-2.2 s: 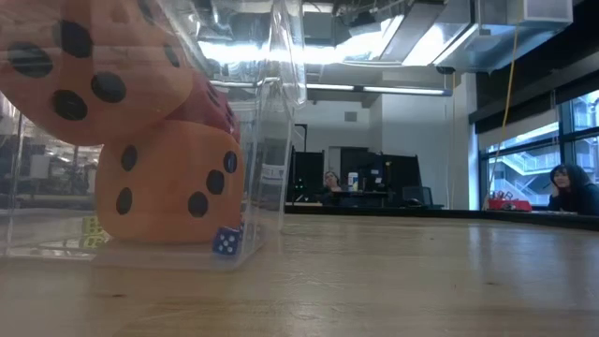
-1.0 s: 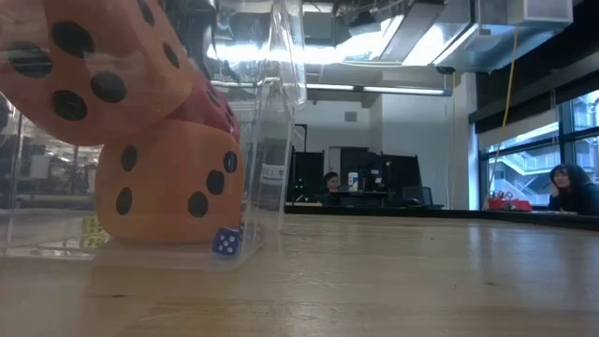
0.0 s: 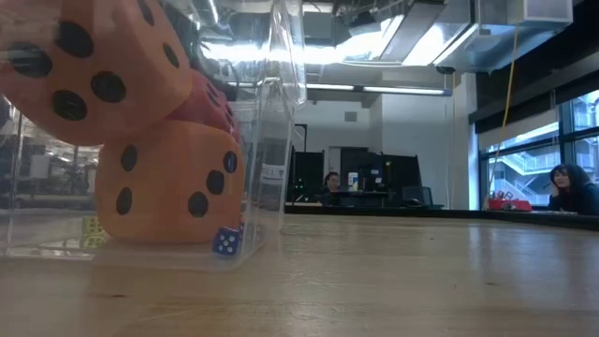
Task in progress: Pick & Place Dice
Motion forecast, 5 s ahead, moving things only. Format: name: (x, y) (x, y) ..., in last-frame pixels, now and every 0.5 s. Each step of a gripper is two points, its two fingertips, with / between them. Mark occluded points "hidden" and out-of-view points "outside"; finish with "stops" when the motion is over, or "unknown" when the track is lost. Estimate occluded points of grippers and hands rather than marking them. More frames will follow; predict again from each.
large orange foam die: (168, 182) (168, 182) (168, 182) (168, 182) (168, 182) (168, 182) (168, 182) (168, 182) (168, 182) (164, 180) (155, 176)
robot's left gripper: (138, 176)/(121, 198) (139, 188)/(127, 206) (140, 197)/(140, 209) (136, 202)/(137, 215) (148, 180)/(152, 189) (150, 171)/(155, 178) (168, 147)/(173, 153) (220, 83)/(226, 80) outside outside outside

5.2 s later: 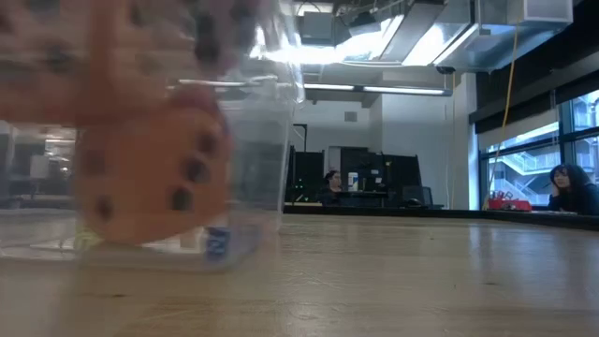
large orange foam die: (80, 54) (68, 54) (69, 55) (67, 55) (63, 54) stops
large orange foam die: (151, 174) (124, 171) (124, 172) (122, 173) (117, 174) (111, 173) stops
large red foam die: (184, 128) (187, 143) stops
large reddish-orange foam die: (195, 28) (195, 50) (195, 51) (193, 53) (185, 53) (179, 54) stops
small blue die: (217, 243) (169, 245) (169, 245) (165, 245) (153, 245) (141, 245) stops
small blue die: (243, 234) (225, 234) (224, 234) (221, 234) (215, 234) (209, 234) stops
small orange die: (249, 227) (242, 229) (242, 229) (240, 229) (237, 229) stops
robot's left gripper: outside (172, 17)/(159, 1) (171, 18)/(159, 2) (172, 27)/(158, 8) (172, 39)/(143, 4) (180, 23)/outside outside outside outside outside outside

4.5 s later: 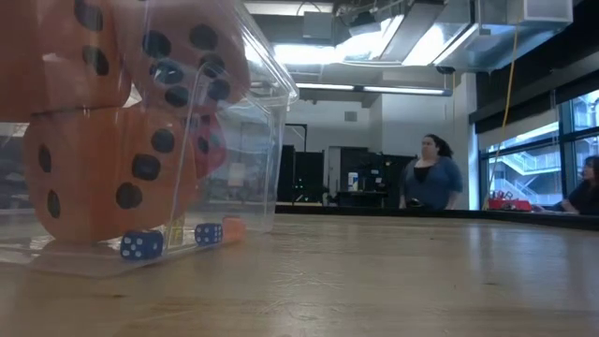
robot's left gripper: outside outside (126, 25)/(115, 8) (139, 71)/(131, 59) (151, 87)/(147, 80) (153, 94)/(150, 90) stops
robot's right gripper: outside outside outside outside outside outside outside (515, 19)/(507, 41) (500, 27)/(489, 49) (501, 59)/(485, 81) (518, 52)/(495, 68)

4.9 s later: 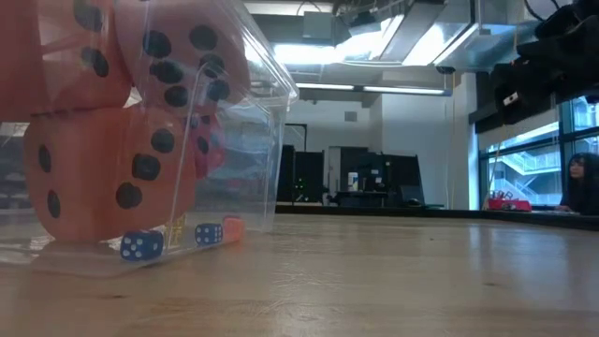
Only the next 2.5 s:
robot's right gripper: (520, 50)/(496, 69) (510, 58)/(489, 74) stops

